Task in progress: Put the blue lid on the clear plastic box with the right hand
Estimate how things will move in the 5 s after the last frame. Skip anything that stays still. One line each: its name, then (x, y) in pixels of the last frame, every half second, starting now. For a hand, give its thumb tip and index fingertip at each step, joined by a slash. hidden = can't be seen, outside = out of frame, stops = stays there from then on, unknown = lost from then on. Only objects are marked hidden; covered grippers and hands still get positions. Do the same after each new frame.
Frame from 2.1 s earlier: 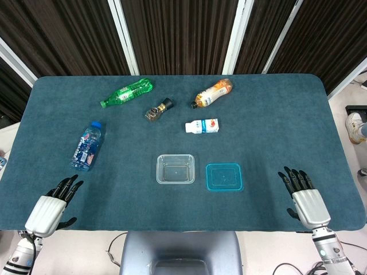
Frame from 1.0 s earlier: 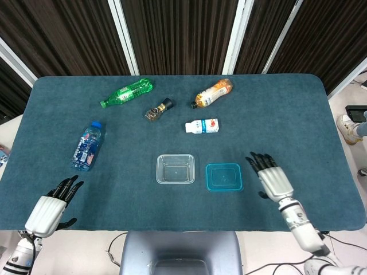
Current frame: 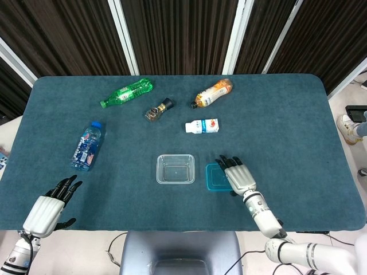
blue plastic lid: (224, 177) (224, 176) (225, 176) (224, 170) (205, 168) (185, 168) (179, 167) (173, 169) (168, 169) (169, 169) (173, 169)
right robot hand: (231, 192)/(216, 159) (229, 191)/(216, 158) (228, 191)/(218, 160) (228, 186)/(220, 153) (209, 185)/(200, 151) (190, 185)/(178, 151) (184, 184)/(172, 151) (178, 184)/(166, 152) (173, 184)/(161, 153) (173, 185)/(164, 151) (177, 185)/(168, 149)

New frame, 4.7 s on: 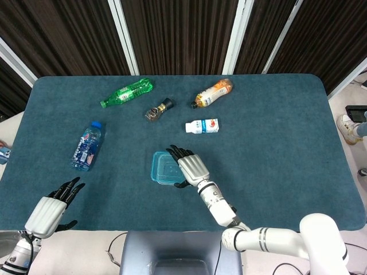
blue plastic lid: (171, 168) (174, 169) (178, 166) stops
clear plastic box: (171, 168) (174, 168) (177, 166) stops
right robot hand: (174, 184)/(166, 149) (178, 185)/(170, 150) (182, 183)/(174, 147) (183, 183)/(176, 148) (179, 186)/(170, 148) (178, 181)/(169, 151) (178, 175)/(170, 153) (179, 170)/(172, 152) (181, 174)/(173, 151) (172, 175)/(163, 151) (166, 177)/(157, 155)

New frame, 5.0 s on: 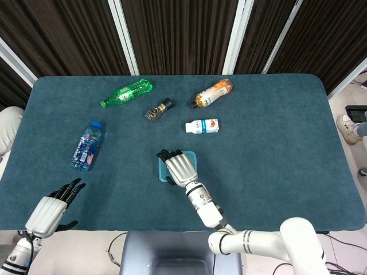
right robot hand: (166, 177)/(157, 155) (164, 174)/(155, 156) (167, 170)/(158, 155) (169, 168)/(159, 155) (172, 168)/(161, 155) (170, 174)/(160, 158) (173, 182)/(162, 162) (180, 192)/(167, 171) (179, 199)/(165, 177) (176, 201)/(162, 179) (175, 200)/(161, 179)

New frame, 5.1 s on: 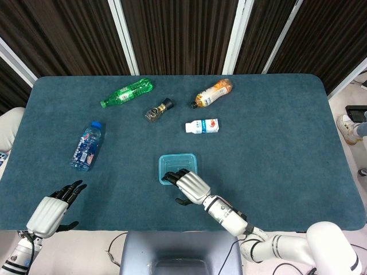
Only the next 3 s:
right robot hand: (175, 199)/(162, 179) (177, 199)/(163, 179) (176, 199)/(163, 179) (181, 198)/(167, 177) (198, 194)/(186, 170) (239, 194)/(231, 165) (276, 201)/(272, 166)

